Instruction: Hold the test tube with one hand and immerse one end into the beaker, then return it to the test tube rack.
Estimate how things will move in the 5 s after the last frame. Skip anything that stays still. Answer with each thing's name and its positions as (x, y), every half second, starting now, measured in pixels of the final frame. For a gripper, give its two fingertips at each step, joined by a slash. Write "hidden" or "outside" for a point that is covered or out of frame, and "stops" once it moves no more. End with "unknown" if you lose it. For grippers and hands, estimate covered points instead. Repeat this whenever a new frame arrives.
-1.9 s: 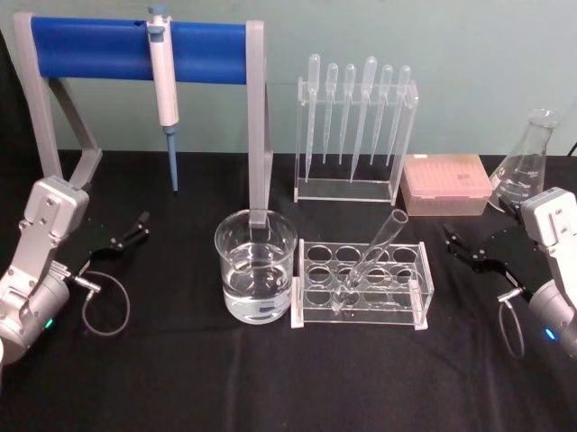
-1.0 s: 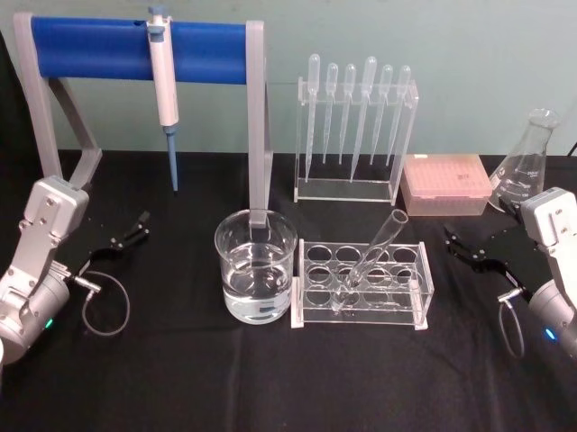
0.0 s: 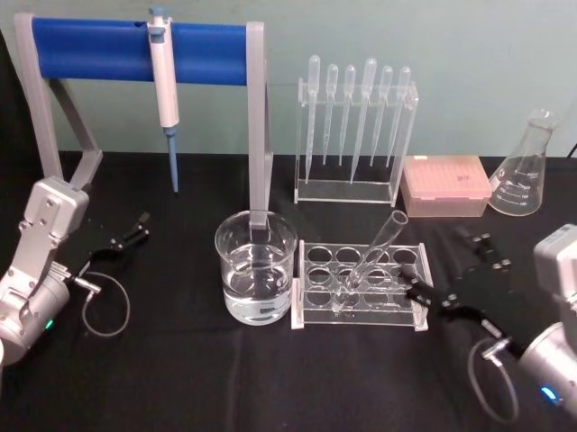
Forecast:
glass test tube: (368, 261) (368, 261) (368, 261) (369, 257) (371, 235) (364, 207) (367, 199) stops
robot's right gripper: (409, 270)/(461, 235) (348, 255)/(399, 220) (353, 241)/(392, 223) (365, 237)/(380, 230) (365, 208)/(378, 201) (352, 179)/(364, 169) (356, 167)/(367, 159) stops

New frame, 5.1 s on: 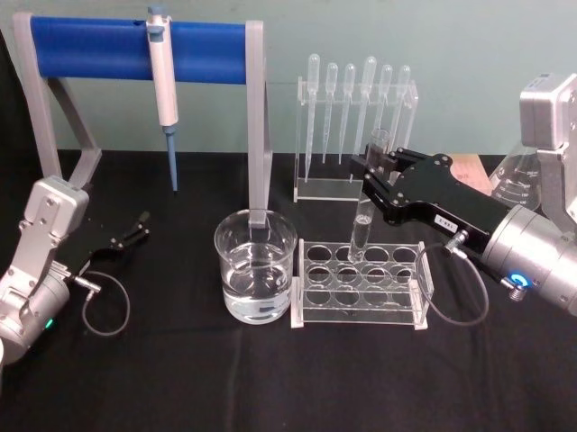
glass test tube: (368, 197) (368, 197) (368, 197) (368, 197) (368, 197) (368, 197) (356, 190) (328, 171) (276, 155) (258, 187) (254, 225)
robot's right gripper: (356, 167)/(367, 158) (356, 167)/(367, 158) (356, 167)/(367, 158) (356, 167)/(367, 158) (356, 167)/(367, 158) (356, 167)/(367, 158) (354, 168)/(365, 159) (313, 137)/(325, 127) (259, 125)/(270, 114) (240, 160)/(250, 150) (238, 200)/(247, 191)

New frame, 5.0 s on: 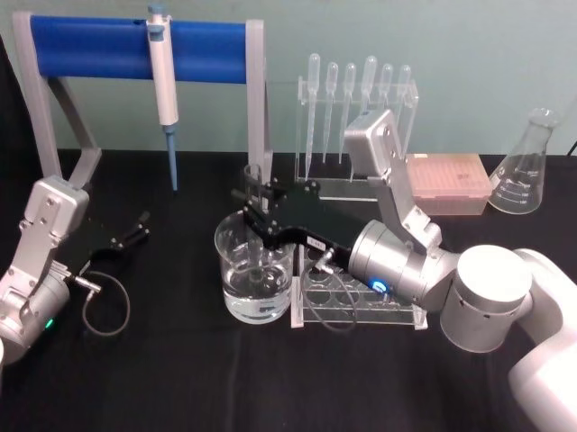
robot's right gripper: (238, 200)/(247, 191) (238, 214)/(248, 205) stops

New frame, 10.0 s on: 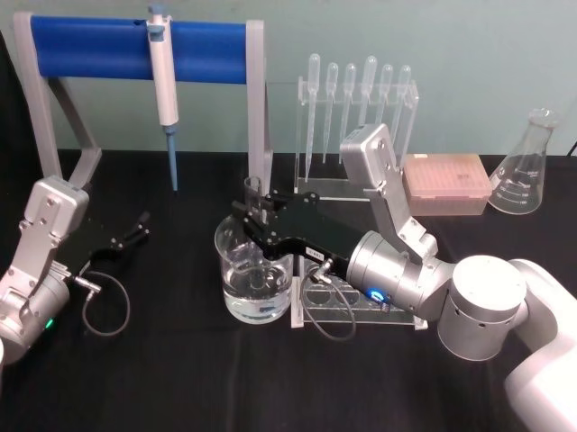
glass test tube: (255, 234) (255, 234) (256, 210) (307, 187) (351, 174) (360, 196) (358, 213) (357, 226) (355, 245) (354, 253) (348, 252)
robot's right gripper: (238, 212)/(248, 202) (238, 212)/(248, 202) (237, 183)/(248, 173) (263, 124)/(275, 113) (343, 143)/(356, 133) (347, 166)/(359, 158) (345, 184)/(357, 176) (346, 195)/(357, 187) (341, 217)/(352, 209) (340, 227)/(351, 218) (336, 236)/(360, 219)

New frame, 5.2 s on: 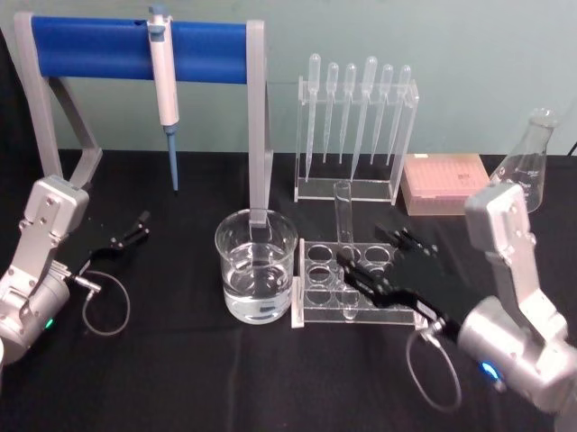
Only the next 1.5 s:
robot's right gripper: (340, 257)/(373, 233) (433, 268)/(489, 244) (464, 248)/(521, 230) (447, 252)/(501, 232)

